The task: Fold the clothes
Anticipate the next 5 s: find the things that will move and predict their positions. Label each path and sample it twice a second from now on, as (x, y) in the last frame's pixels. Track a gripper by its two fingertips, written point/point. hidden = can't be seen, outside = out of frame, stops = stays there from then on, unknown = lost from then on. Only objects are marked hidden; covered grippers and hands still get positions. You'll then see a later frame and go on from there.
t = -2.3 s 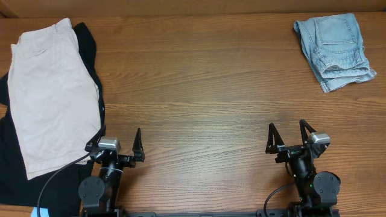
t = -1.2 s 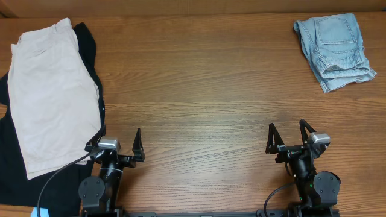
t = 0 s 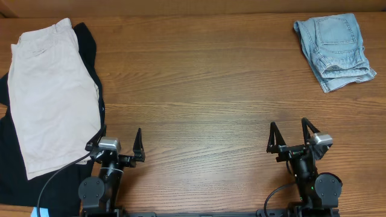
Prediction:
beige shorts: (54, 99) (54, 99) (54, 99) (54, 99) (54, 99) (54, 99) (54, 99) (55, 99) (74, 98) (117, 98) (144, 98)
black t-shirt: (48, 122) (48, 122) (48, 122) (48, 122) (48, 122) (48, 122) (48, 122) (48, 122) (57, 121) (78, 119) (90, 118)
light blue garment: (46, 169) (46, 169) (46, 169) hidden hidden (46, 169) (46, 169) (46, 169) (51, 168) (64, 167) (71, 166)
robot's left gripper: (106, 126)/(138, 129) (106, 123)/(139, 128) (93, 99)/(130, 104) (94, 62)/(128, 63) (59, 58)/(93, 54) (50, 82)/(74, 74) (64, 88)/(76, 84) (64, 77)/(65, 77) (87, 77)/(88, 77) (167, 77)/(167, 77) (185, 71)/(210, 85)
robot's right gripper: (273, 123)/(302, 119) (275, 124)/(306, 118) (285, 113)/(322, 105) (268, 79)/(299, 74) (243, 85)/(264, 84) (244, 85)/(261, 85) (244, 85)/(261, 85) (244, 86)/(261, 85) (245, 86)/(260, 85) (269, 81)/(282, 86) (293, 77)/(308, 84)

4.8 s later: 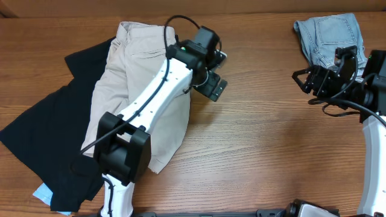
beige shorts: (143, 98) (146, 98) (146, 98) (149, 98) (164, 100) (179, 101) (215, 108) stops
black t-shirt: (90, 118) (90, 118) (90, 118) (90, 118) (90, 118) (90, 118) (90, 118) (90, 118) (91, 117) (86, 117) (72, 119)
robot's left gripper: (194, 78)/(218, 92) (128, 56)/(158, 60) (125, 77)/(147, 76) (135, 79)/(151, 78) (158, 68)/(158, 68) (223, 78)/(223, 78) (228, 58)/(254, 71) (129, 63)/(157, 66) (135, 79)/(158, 85) (131, 71)/(155, 78) (78, 64)/(105, 66)
robot's right gripper: (293, 75)/(308, 83) (281, 79)/(298, 85) (274, 81)/(292, 85) (274, 80)/(292, 85) (275, 80)/(293, 85) (291, 78)/(307, 85) (307, 79)/(323, 90) (306, 80)/(323, 91) stops

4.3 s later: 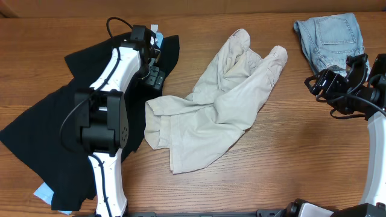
beige shorts: (215, 108) (215, 108) (215, 108) (215, 108) (215, 108) (215, 108) (214, 108) (214, 107) (201, 94) stops
black t-shirt: (91, 117) (78, 118) (64, 119) (51, 121) stops
robot's left gripper: (134, 79)/(157, 86) (105, 63)/(131, 67) (52, 67)/(80, 66) (61, 59)/(89, 57) (124, 53)/(150, 55) (169, 68)/(193, 78) (173, 95)/(193, 105) (184, 106)/(186, 107) (153, 52)/(155, 53) (140, 59)/(163, 60) (154, 81)/(173, 88)
robot's right gripper: (306, 81)/(324, 94) (306, 82)/(323, 94) (306, 81)/(324, 94) (308, 76)/(325, 86) (308, 83)/(326, 93) (285, 82)/(304, 90) (285, 80)/(305, 89) (285, 77)/(306, 86) (286, 77)/(306, 85) (286, 78)/(306, 86) (283, 79)/(303, 88)

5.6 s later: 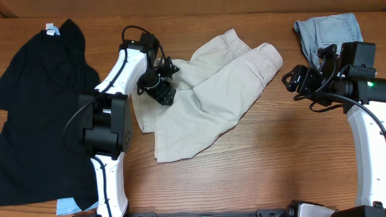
robot's left gripper: (157, 94)/(172, 104) (161, 97)/(169, 103) (174, 87)/(174, 87) (216, 111)/(216, 111) (217, 143)/(217, 143) (195, 169)/(195, 169) (196, 165)/(196, 165) (198, 153)/(199, 153) (178, 130)/(178, 130) (175, 131)/(175, 131) (175, 132)/(175, 132)
robot's right gripper: (283, 79)/(303, 88) (284, 78)/(304, 87) (288, 61)/(305, 68) (299, 40)/(318, 47) (310, 38)/(328, 46) (268, 37)/(286, 43) (239, 52)/(256, 56) (263, 74)/(263, 74) (275, 82)/(278, 83) (238, 46)/(260, 54) (252, 64)/(264, 69)

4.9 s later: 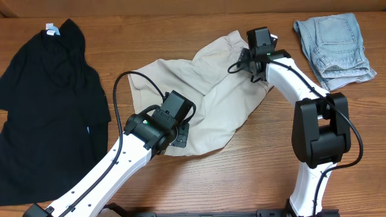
beige shorts: (201, 95) (204, 97) (207, 98) (207, 98) (207, 98) (207, 98) (209, 97) (213, 104) (217, 114) (216, 117) (215, 86)
robot's left gripper: (175, 132)/(175, 132) (176, 129)/(177, 129) (174, 127)/(174, 127) (171, 123)/(171, 123) (173, 120)/(174, 120) (174, 120)/(174, 120) (174, 114)/(174, 114) (164, 97)/(164, 97) (161, 119)/(161, 119) (155, 106)/(155, 106) (131, 36)/(131, 36)
robot's right gripper: (245, 60)/(264, 67) (267, 80)/(267, 80) (272, 92)/(272, 92) (276, 97)/(276, 97) (248, 55)/(272, 61) (254, 72)/(271, 73) (269, 81)/(270, 81) (291, 89)/(292, 89) (277, 138)/(278, 139) (285, 152)/(286, 152) (307, 92)/(308, 92)

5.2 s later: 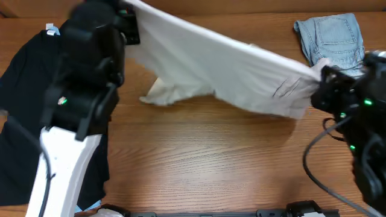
beige shorts: (216, 65) (199, 90) (200, 113) (214, 107) stops
robot's left gripper: (111, 2)/(111, 2) (50, 9)/(50, 9) (42, 44)/(43, 44) (117, 22)/(117, 22) (137, 10)/(166, 11) (121, 25)/(153, 27) (109, 59)/(130, 56) (128, 70)/(146, 66) (132, 65)/(143, 62) (139, 65)/(141, 64) (139, 74)/(139, 74)
robot's right gripper: (323, 72)/(323, 72) (348, 85)/(349, 85) (349, 97)/(350, 97) (293, 52)/(294, 52) (250, 28)/(276, 35) (257, 37)/(286, 45) (254, 60)/(281, 68) stops

